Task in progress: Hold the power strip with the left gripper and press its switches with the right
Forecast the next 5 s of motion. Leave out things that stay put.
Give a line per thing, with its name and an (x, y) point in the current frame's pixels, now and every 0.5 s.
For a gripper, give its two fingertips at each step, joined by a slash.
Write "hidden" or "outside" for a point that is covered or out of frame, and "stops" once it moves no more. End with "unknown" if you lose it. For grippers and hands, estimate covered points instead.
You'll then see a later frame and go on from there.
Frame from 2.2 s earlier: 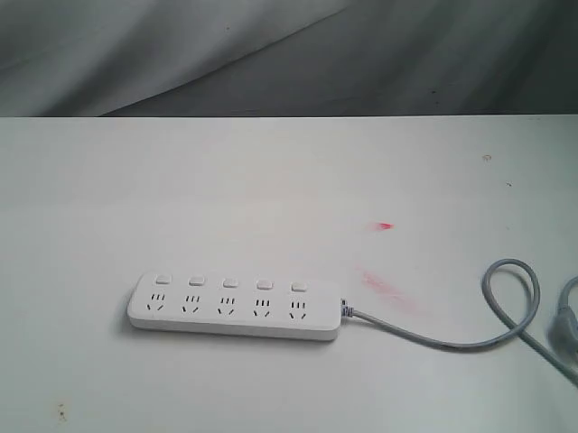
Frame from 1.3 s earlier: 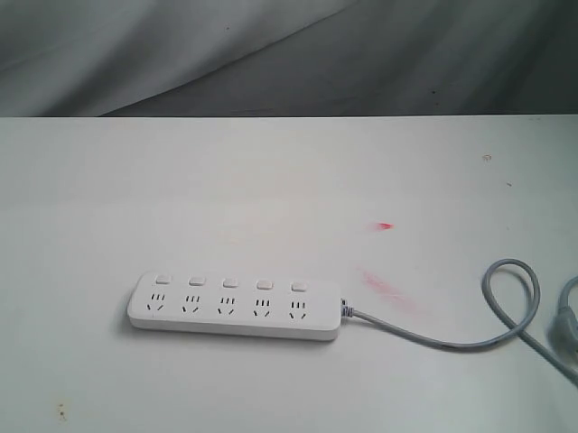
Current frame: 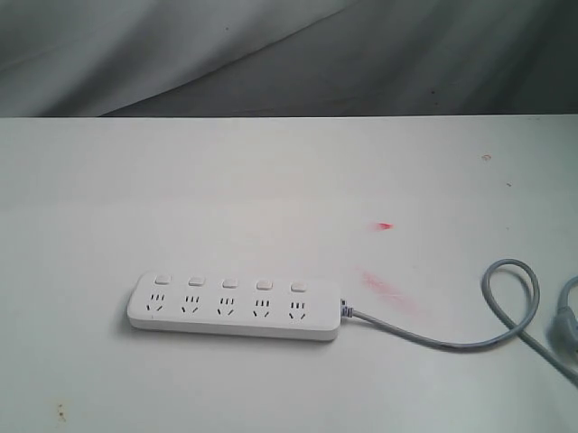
robot's left gripper: outside outside (14, 112)/(14, 113) (43, 205)/(43, 205) (46, 222)/(46, 222) (43, 242)/(43, 242) (42, 239)/(42, 239) (91, 235)/(86, 249) (121, 240)/(102, 299) (131, 240)/(122, 292) (145, 256)/(132, 309)

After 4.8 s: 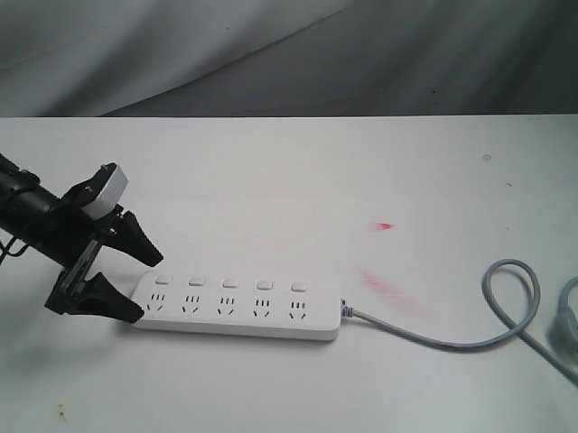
robot's left gripper: (139, 251)/(127, 303) (146, 264)/(133, 316) (143, 266)/(133, 310) stops
robot's right gripper: outside outside outside outside outside outside outside outside outside outside (481, 62)/(481, 62)

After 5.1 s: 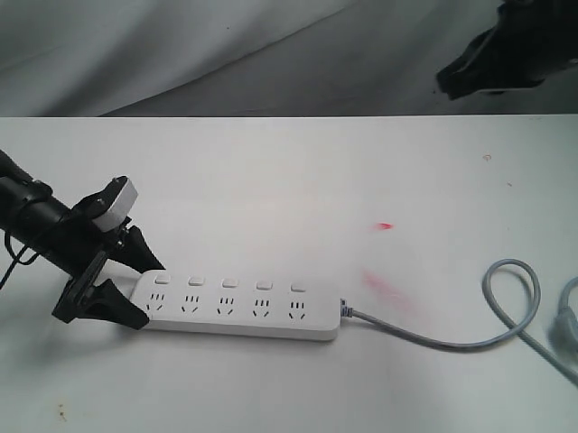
robot's right gripper: (438, 87)/(438, 87) (274, 178)/(274, 178) (203, 255)/(212, 229) (173, 242)/(193, 200) (149, 260)/(167, 221) (147, 277)/(163, 236) (151, 275)/(168, 235) (154, 279)/(172, 239) (157, 279)/(174, 239) (160, 286)/(177, 246) (155, 263)/(168, 221)

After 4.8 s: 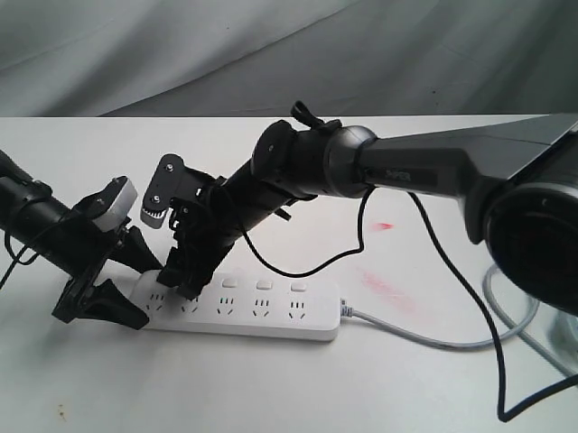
robot's right gripper: (157, 282)/(172, 241) (188, 257)/(199, 218) (185, 256)/(199, 217) (185, 277)/(198, 238) (186, 279)/(200, 241) (187, 284)/(203, 247) (196, 238)/(208, 199) (222, 270)/(233, 230) (223, 279)/(236, 241) (221, 285)/(235, 247) (223, 286)/(238, 250)

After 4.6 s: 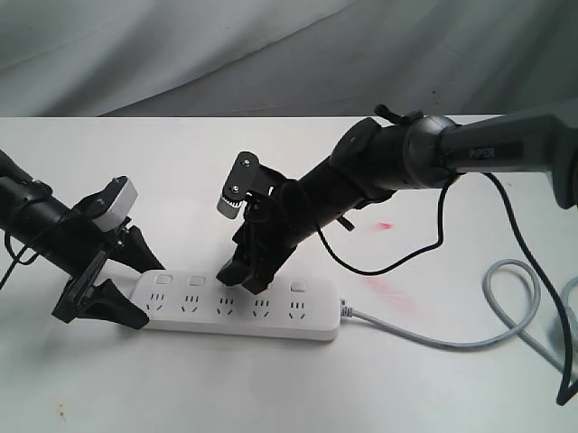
robot's right gripper: (221, 285)/(235, 247) (222, 285)/(238, 250) (238, 232)/(251, 194) (259, 266)/(270, 228) (253, 283)/(264, 244) (257, 284)/(269, 247) (260, 286)/(274, 249) (258, 277)/(271, 238) (288, 273)/(298, 237) (294, 275)/(305, 238) (293, 287)/(305, 252)

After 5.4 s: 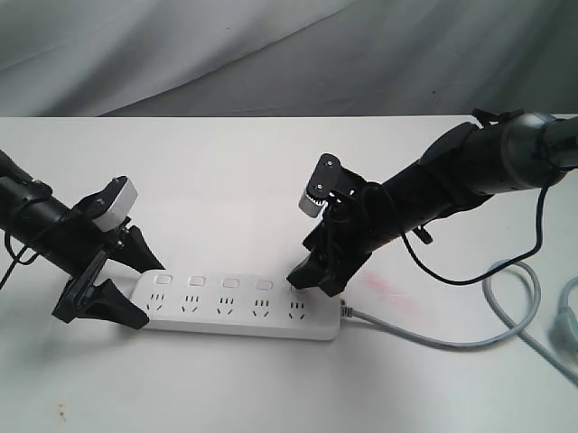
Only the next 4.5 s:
robot's right gripper: (293, 290)/(306, 256) (292, 270)/(306, 233) (302, 123)/(332, 82) outside outside outside outside outside outside outside

